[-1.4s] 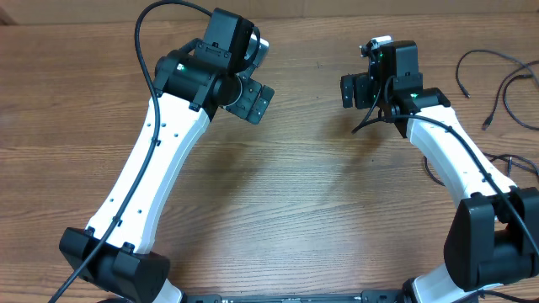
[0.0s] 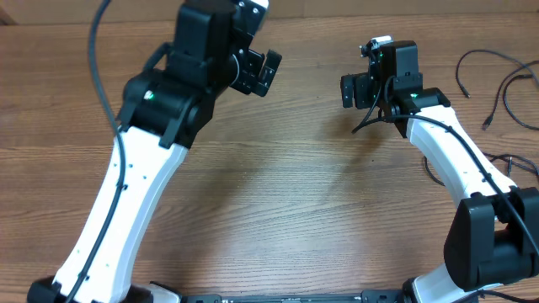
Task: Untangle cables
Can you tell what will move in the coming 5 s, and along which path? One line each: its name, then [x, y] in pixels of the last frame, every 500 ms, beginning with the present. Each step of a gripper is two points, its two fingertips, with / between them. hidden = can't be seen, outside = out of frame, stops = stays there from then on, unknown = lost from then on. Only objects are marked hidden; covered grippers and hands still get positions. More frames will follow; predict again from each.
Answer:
robot's left gripper: [221, 31]/[271, 54] outside/[267, 25] [168, 13]/[234, 39] [131, 126]/[193, 141] [139, 168]/[185, 169] [145, 179]/[188, 177] stops
robot's right gripper: [344, 86]/[383, 78] [344, 86]/[383, 78] [344, 86]/[383, 78] [344, 86]/[383, 78] [344, 86]/[383, 79] [344, 86]/[383, 78] [344, 86]/[383, 78] [344, 86]/[383, 78] [344, 86]/[383, 78] [356, 83]/[400, 74] [354, 115]/[398, 102]

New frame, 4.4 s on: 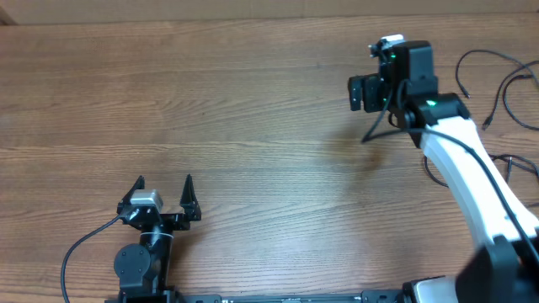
robot's right gripper: [351, 87]/[393, 79] [357, 100]/[402, 89] [357, 158]/[399, 143] [359, 182]/[400, 168] [361, 182]/[403, 168] [368, 176]/[412, 165] [383, 171]/[428, 167] [400, 167]/[445, 169] stops

